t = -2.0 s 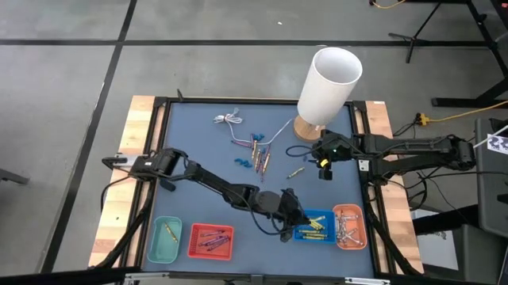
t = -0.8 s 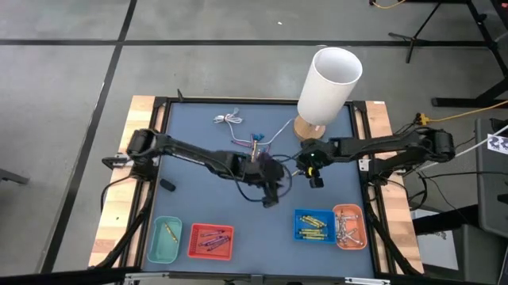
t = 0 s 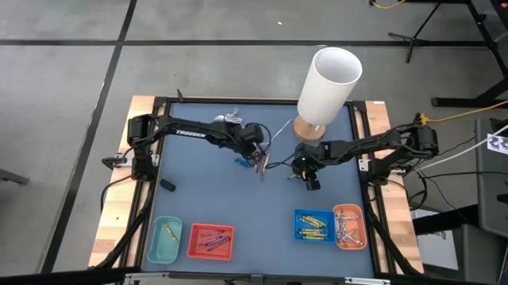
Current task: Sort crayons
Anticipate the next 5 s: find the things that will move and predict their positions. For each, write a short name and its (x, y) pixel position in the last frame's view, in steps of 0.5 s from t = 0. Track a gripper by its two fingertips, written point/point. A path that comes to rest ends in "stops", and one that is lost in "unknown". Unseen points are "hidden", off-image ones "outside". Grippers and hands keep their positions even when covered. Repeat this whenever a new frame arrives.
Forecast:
yellow crayon: (295, 173) (295, 174) (294, 181) (300, 198) (306, 214) (310, 228) stops
robot's left gripper: (250, 147)/(253, 150) (248, 146)/(251, 149) (251, 149)/(254, 151) (253, 150)/(255, 152) (253, 151)/(255, 154) (252, 150)/(255, 152) (254, 151)/(257, 154) (254, 152)/(255, 153) (255, 153)/(255, 153) (228, 178)/(229, 179) (189, 220)/(189, 220)
robot's right gripper: (298, 178)/(297, 171) (297, 176)/(297, 176) (295, 182)/(295, 182) (304, 213)/(304, 212) (313, 223)/(313, 222) (314, 225)/(312, 219) (314, 225)/(311, 218) (314, 225)/(311, 218) (310, 224)/(305, 217) (284, 197)/(280, 190) (267, 176)/(265, 170)

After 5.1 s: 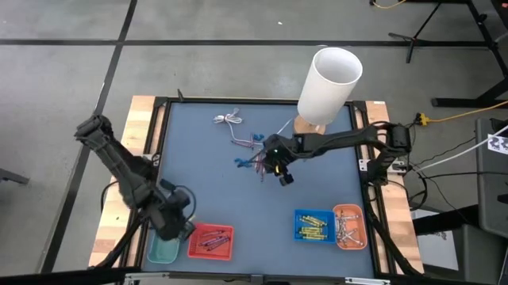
orange crayon: (266, 163) (266, 163) (265, 164) (264, 165) (259, 167) (253, 169) (247, 170) (242, 177) (239, 181) stops
robot's left gripper: (183, 226)/(183, 226) (156, 245)/(156, 245) (157, 243)/(162, 245) (180, 230)/(184, 233) (204, 206)/(207, 209) (220, 185)/(223, 189) (231, 175)/(233, 180) (236, 176)/(237, 181) (236, 179)/(237, 183) stops
robot's right gripper: (266, 173)/(264, 167) (267, 164)/(264, 158) (268, 169)/(265, 163) (270, 169)/(268, 166) (270, 169)/(269, 168) (259, 171)/(259, 171) (249, 171)/(248, 170) (241, 181)/(240, 180) (239, 183)/(238, 182) stops

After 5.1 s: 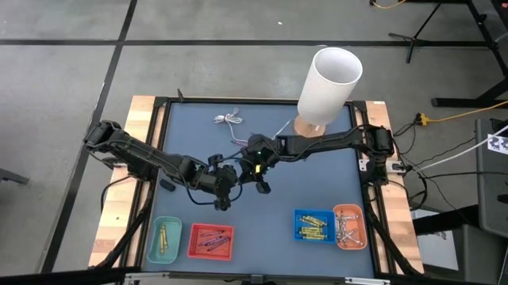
orange crayon: (239, 181) (239, 181) (239, 181) hidden hidden hidden (167, 246) hidden (167, 239) stops
robot's left gripper: (234, 180)/(234, 185) (234, 182)/(235, 185) (234, 183)/(234, 184) (233, 186)/(233, 186) (194, 226)/(194, 226) (162, 243)/(163, 243) (154, 244)/(155, 246) (170, 232)/(174, 237) (176, 229)/(179, 232) (185, 223)/(188, 227) (206, 201)/(208, 205)
robot's right gripper: (239, 185)/(239, 184) (237, 184)/(237, 183) (237, 182)/(237, 181) (238, 184)/(236, 180) (241, 185)/(239, 178) (244, 183)/(243, 175) (256, 169)/(257, 162) (266, 154)/(265, 147) (268, 155)/(266, 148) (272, 155)/(270, 152) (272, 157)/(272, 156)

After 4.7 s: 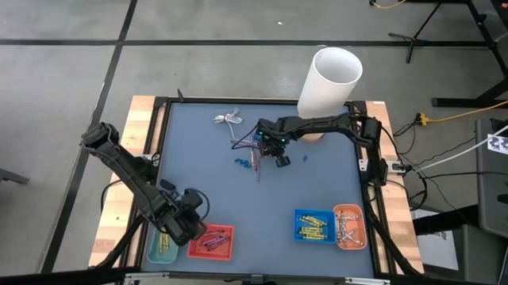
purple crayon: hidden hidden (257, 189) (242, 207) (225, 228) (218, 235) (215, 237) stops
robot's left gripper: (195, 215)/(198, 218) (210, 193)/(212, 197) (212, 175)/(213, 179) (206, 160)/(207, 165) (221, 149)/(221, 153) (228, 144)/(229, 148) (232, 142)/(233, 146) (245, 139)/(245, 143) (244, 140)/(244, 144) (244, 142)/(244, 146) (250, 145)/(250, 149)
robot's right gripper: (272, 155)/(271, 154) (273, 160)/(273, 160) (264, 187)/(263, 187) (248, 207)/(248, 206) (227, 231)/(226, 231) (221, 239)/(221, 238) (222, 237)/(218, 231) (247, 220)/(243, 213) (275, 196)/(273, 189) (281, 181)/(280, 174) (279, 178)/(278, 171)

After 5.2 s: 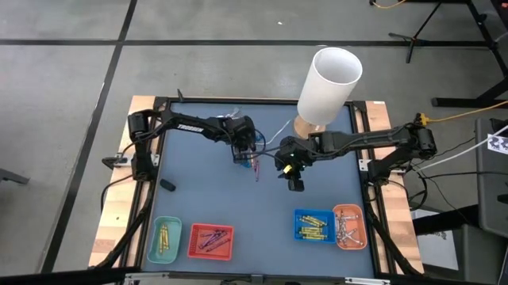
robot's left gripper: (248, 143)/(248, 147) (245, 145)/(246, 149) (245, 147)/(245, 148) (244, 145)/(244, 146) (234, 185)/(234, 185) (217, 226)/(217, 226) (214, 237)/(214, 239) stops
robot's right gripper: (279, 178)/(278, 171) (279, 178)/(278, 171) (279, 178)/(278, 171) (279, 175)/(278, 168) (278, 163)/(279, 157) (271, 153)/(272, 146) (256, 147)/(258, 141) (249, 140)/(253, 136) (251, 144)/(254, 141) stops

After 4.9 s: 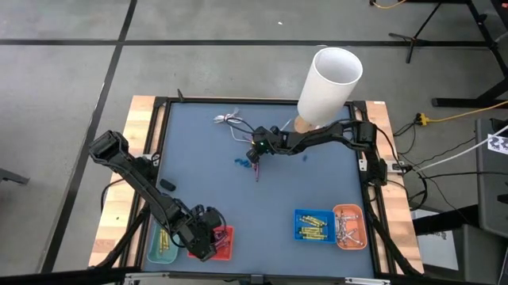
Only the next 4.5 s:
purple crayon: hidden hidden hidden (233, 198) (232, 207) (229, 223) (224, 234) (220, 241) stops
robot's left gripper: (215, 234)/(217, 240) (215, 234)/(217, 240) (220, 228)/(222, 234) (229, 216)/(231, 223) (228, 203)/(229, 210) (231, 196)/(233, 203) (233, 191)/(235, 198) (234, 191)/(235, 198) (234, 191)/(235, 198) (239, 174)/(241, 180)
robot's right gripper: (253, 144)/(255, 142) (252, 144)/(253, 143) (240, 152)/(241, 151) (233, 186)/(233, 184) (233, 210)/(233, 209) (230, 223)/(230, 222) (229, 232)/(228, 230) (227, 245)/(226, 244) (227, 245)/(224, 237) (255, 224)/(252, 216)

